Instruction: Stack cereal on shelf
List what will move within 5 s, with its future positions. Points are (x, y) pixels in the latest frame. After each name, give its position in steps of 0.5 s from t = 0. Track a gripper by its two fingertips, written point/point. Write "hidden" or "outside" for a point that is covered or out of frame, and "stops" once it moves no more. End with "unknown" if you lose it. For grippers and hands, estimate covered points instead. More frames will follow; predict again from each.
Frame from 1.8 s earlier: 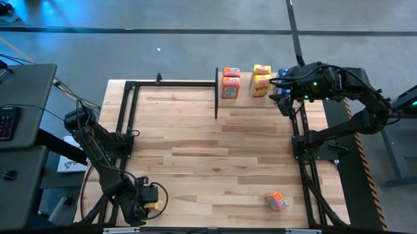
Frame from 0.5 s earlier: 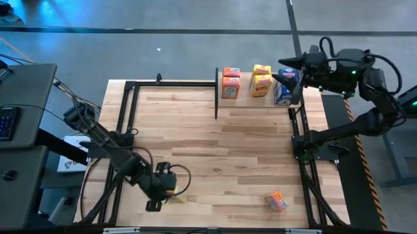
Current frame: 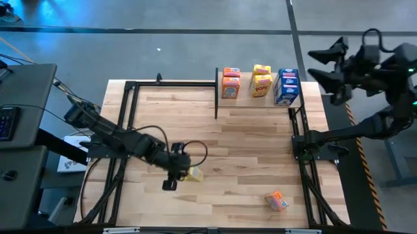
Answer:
yellow Corn Pops cereal box: (192, 174) (203, 141) (210, 129) (216, 123) (214, 131) (212, 138) (209, 142) (206, 145) (202, 147) (200, 148) (198, 147)
robot's left gripper: (187, 169)/(186, 176) (198, 139)/(197, 146) (205, 126)/(205, 132) (209, 118)/(210, 125) (209, 126)/(209, 133) (207, 134)/(207, 141) (205, 137)/(205, 143) (202, 139)/(202, 145) (198, 142)/(198, 148) stops
robot's right gripper: (303, 70)/(303, 54) (330, 61)/(326, 45) (335, 58)/(333, 40) (298, 65)/(298, 50) (274, 86)/(275, 72) (271, 90)/(273, 77) (271, 90)/(272, 77) (264, 98)/(264, 85) (251, 120)/(249, 106) (249, 137)/(246, 124) (246, 147)/(242, 134)

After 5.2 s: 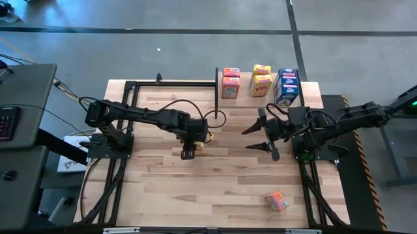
robot's left gripper: (196, 142)/(196, 148) (195, 141)/(194, 147) (195, 140)/(195, 146) (195, 140)/(195, 146) (195, 139)/(194, 147) (196, 134)/(196, 143) (191, 133)/(191, 142) (186, 131)/(185, 141) (176, 128)/(177, 137) (174, 131)/(176, 140) (174, 133)/(175, 141)
robot's right gripper: (246, 147)/(242, 134) (246, 147)/(242, 134) (246, 146)/(242, 134) (246, 147)/(242, 134) (246, 147)/(242, 135) (246, 147)/(242, 135) (246, 147)/(242, 135) (242, 149)/(238, 136) (230, 146)/(227, 131) (212, 142)/(212, 127) (203, 141)/(204, 128)

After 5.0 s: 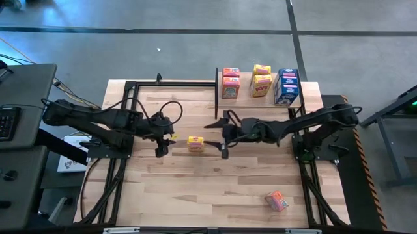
yellow Corn Pops cereal box: (195, 144) (195, 144) (195, 144) (195, 144) (195, 144) (197, 143) (203, 138) (225, 123) (247, 111) (256, 107) (261, 104)
robot's right gripper: (203, 141)/(204, 127) (199, 146)/(200, 134) (199, 145)/(200, 134) (199, 146)/(201, 135) (199, 147)/(200, 139) (199, 146)/(200, 139) (205, 141)/(206, 134) (227, 129)/(227, 121) (253, 111)/(254, 103) (261, 108)/(262, 101) (265, 106)/(266, 99)

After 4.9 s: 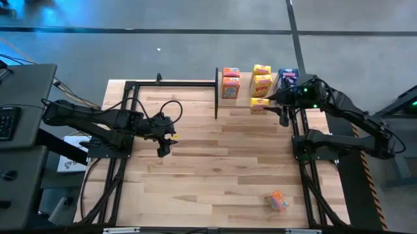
yellow Corn Pops cereal box: (259, 106) (263, 100) (260, 99) (259, 98) (259, 96) (261, 96) stops
robot's right gripper: (263, 108)/(264, 100) (271, 100)/(271, 92) (265, 101)/(266, 94) (262, 98)/(263, 91) (263, 97)/(264, 90) (264, 98)/(266, 91) (265, 98)/(267, 89) (267, 96)/(270, 86) (269, 95)/(273, 85) (263, 106)/(267, 96) (261, 105)/(265, 97)

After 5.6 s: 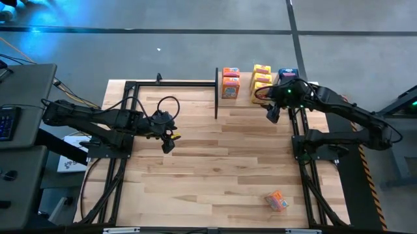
robot's right gripper: (261, 106)/(265, 97) (264, 113)/(267, 104) (266, 141)/(270, 135) (264, 164)/(270, 159) (269, 179)/(276, 173) (276, 192)/(285, 186) (274, 203)/(285, 195) (273, 205)/(284, 197) (274, 204)/(282, 198) (271, 198)/(277, 193) (261, 175)/(265, 169)

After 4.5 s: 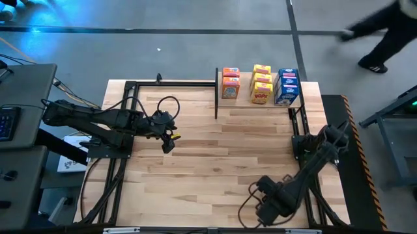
orange cereal box: hidden hidden hidden (238, 122) (236, 114) (232, 110) (228, 103) (228, 99) (229, 97) stops
robot's right gripper: (271, 198)/(277, 193) (261, 175)/(265, 169) (252, 152)/(253, 145) (243, 128)/(244, 121) (241, 114)/(241, 107) (239, 110)/(239, 103) (236, 105)/(236, 97) (236, 102)/(235, 94) (236, 98)/(235, 91) stops

